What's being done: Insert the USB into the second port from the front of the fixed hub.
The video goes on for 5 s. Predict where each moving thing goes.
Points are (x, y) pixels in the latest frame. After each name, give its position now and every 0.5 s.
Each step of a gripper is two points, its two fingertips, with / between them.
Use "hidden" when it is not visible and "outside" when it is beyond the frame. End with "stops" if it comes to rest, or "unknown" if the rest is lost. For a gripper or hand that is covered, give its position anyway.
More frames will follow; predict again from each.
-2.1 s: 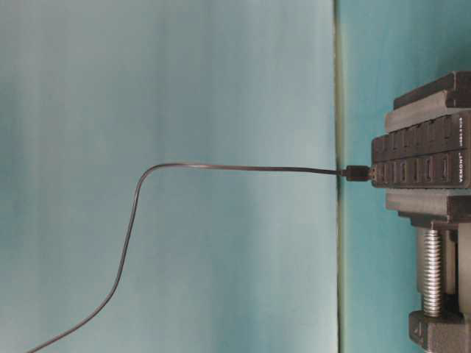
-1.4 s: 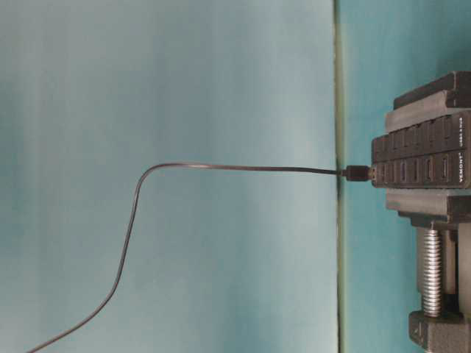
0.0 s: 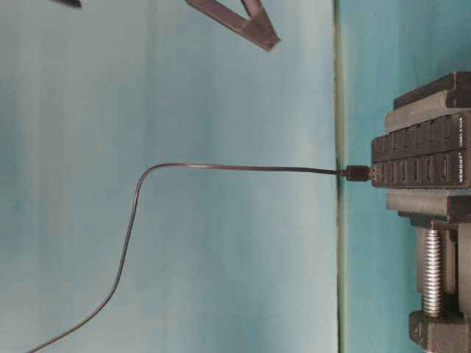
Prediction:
robot's right gripper: (275, 43)/(275, 43) (301, 71)/(301, 71) (321, 112)/(320, 112) (324, 141)/(324, 141) (328, 144)/(327, 144) (330, 155)/(315, 152) (344, 157)/(317, 151) (357, 176)/(328, 168) (353, 179)/(330, 172) (352, 178)/(347, 176) (350, 178)/(346, 177)

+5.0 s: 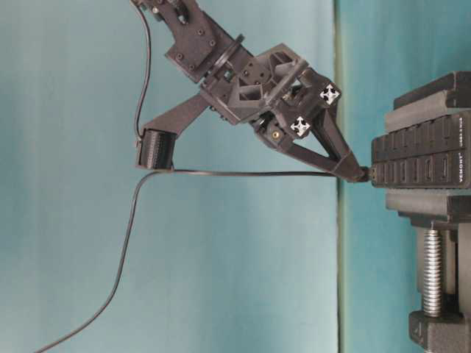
black USB plug with cable: (358, 174) (315, 182) (319, 182) (325, 182) (348, 179) (371, 175) (394, 171) (400, 171) (405, 171) stops
robot's right gripper: (350, 178)/(346, 177) (305, 184)/(302, 183) (303, 183)/(301, 182) (314, 183)/(312, 182) (327, 178)/(324, 177) (369, 175)/(365, 175) (381, 174)/(377, 173) (386, 175)/(382, 174) (392, 172)/(388, 172) (398, 171)/(393, 171) (407, 168)/(402, 168)

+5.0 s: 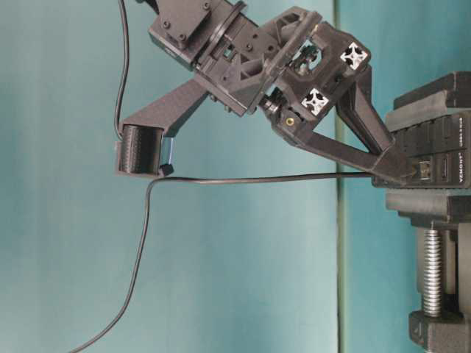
robot's right gripper: (407, 168)/(402, 168) (417, 161)/(412, 161) (428, 157)/(423, 157) (434, 154)/(428, 154) (433, 154)/(428, 155) (439, 153)/(417, 154) (442, 154)/(402, 153) (422, 151)/(385, 151) (416, 151)/(380, 151) (402, 152)/(368, 153) (397, 150)/(363, 152)

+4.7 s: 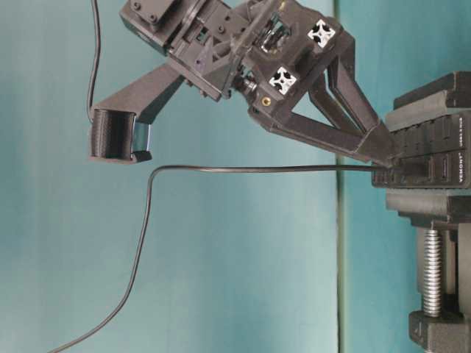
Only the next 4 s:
robot's right gripper: (395, 153)/(362, 154) (396, 147)/(363, 150) (394, 145)/(361, 149) (395, 145)/(361, 149) (394, 145)/(361, 149) (394, 145)/(361, 149) (395, 145)/(362, 149) (400, 141)/(365, 146) (402, 140)/(367, 145)

